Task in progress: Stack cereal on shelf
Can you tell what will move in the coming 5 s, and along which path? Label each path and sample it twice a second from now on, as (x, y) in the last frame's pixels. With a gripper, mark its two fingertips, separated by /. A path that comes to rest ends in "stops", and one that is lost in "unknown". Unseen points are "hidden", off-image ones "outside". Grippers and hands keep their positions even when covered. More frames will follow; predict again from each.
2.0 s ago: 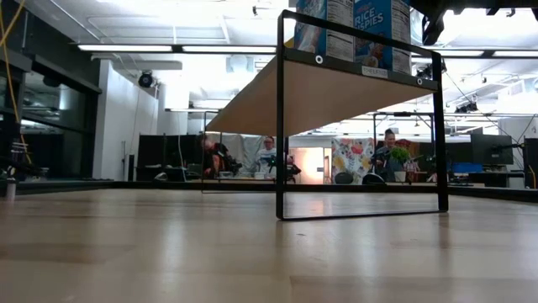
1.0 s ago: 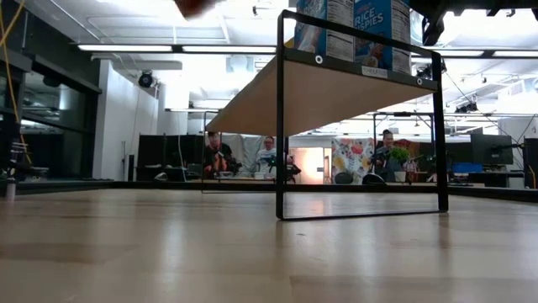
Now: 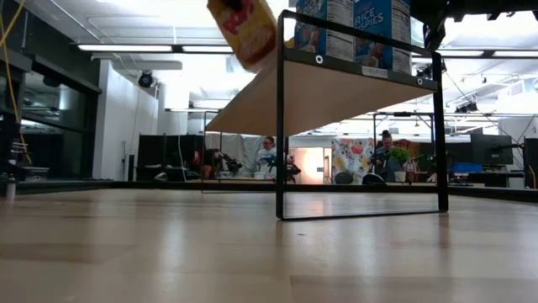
yellow Pops cereal box: (245, 29) (238, 52) (240, 56) (245, 35) (245, 40) (248, 45) (251, 50) (253, 55) (250, 52) (247, 42) (253, 42)
robot's left gripper: (245, 15)/(240, 13) (235, 39)/(229, 42) (240, 45)/(232, 51) (244, 12)/(236, 15) (244, 23)/(236, 25) (245, 27)/(237, 29) (253, 38)/(240, 41) (256, 41)/(243, 46) (254, 36)/(241, 41) (251, 20)/(239, 20) (260, 18)/(249, 16)

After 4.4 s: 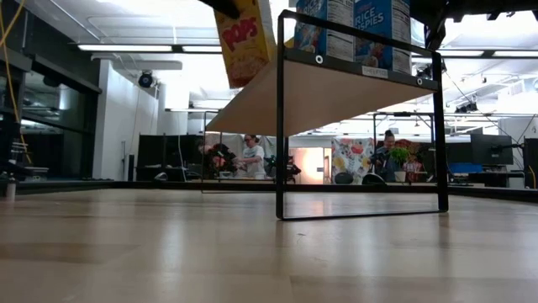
yellow Pops cereal box: (246, 42) (252, 42) (258, 44) (262, 51) (264, 57) (265, 62) stops
robot's left gripper: (250, 18)/(238, 20) (260, 17)/(248, 15) (266, 14)/(256, 10) (267, 30)/(257, 27) (268, 35)/(261, 33) (268, 35)/(260, 33) (265, 21)/(255, 22) (244, 2)/outside (257, 40)/(257, 40) (260, 43)/(260, 43) (255, 14)/(255, 14)

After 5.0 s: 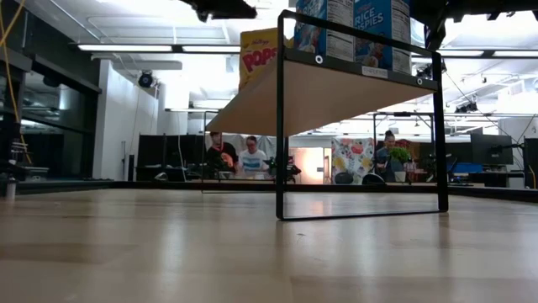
robot's left gripper: (255, 14)/(255, 14) (236, 38)/(236, 38) (243, 64)/(243, 64) (246, 82)/(246, 82) (244, 88)/(244, 88) (248, 73)/(248, 73) (264, 85)/(264, 85) (272, 81)/(272, 81) (273, 75)/(273, 75) (277, 66)/(277, 66) (278, 64)/(278, 64)

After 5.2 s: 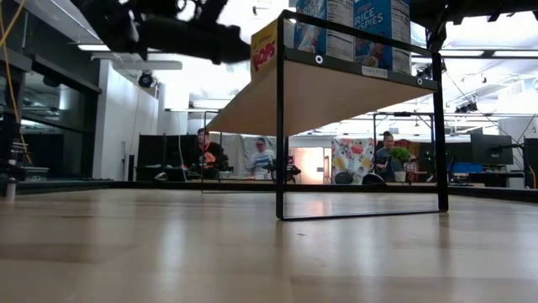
robot's left gripper: (263, 52)/(263, 52) (199, 12)/(199, 12) outside outside outside stops
robot's right gripper: (382, 6)/(382, 7) (382, 5)/(382, 6) (382, 0)/(382, 1) (381, 8)/(381, 9) outside outside outside outside outside stops

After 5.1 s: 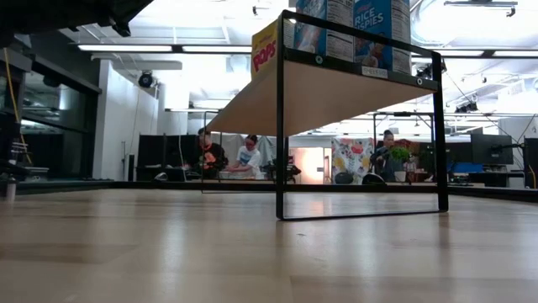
robot's right gripper: outside outside outside outside outside outside (288, 48)/(299, 54) (286, 59)/(297, 66) (284, 69)/(296, 75) (284, 73)/(295, 80) (274, 75)/(291, 86)

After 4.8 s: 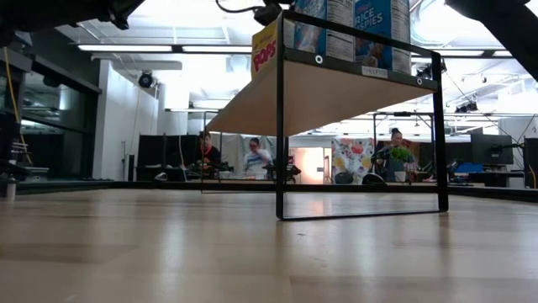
robot's right gripper: (277, 78)/(293, 87) (270, 73)/(287, 86) (275, 52)/(291, 67) (279, 40)/(293, 55) (297, 51)/(309, 62) (253, 17)/(257, 25) (243, 55)/(243, 55) (248, 59)/(248, 59) (252, 62)/(252, 62) (255, 63)/(255, 63) (254, 40)/(254, 40)

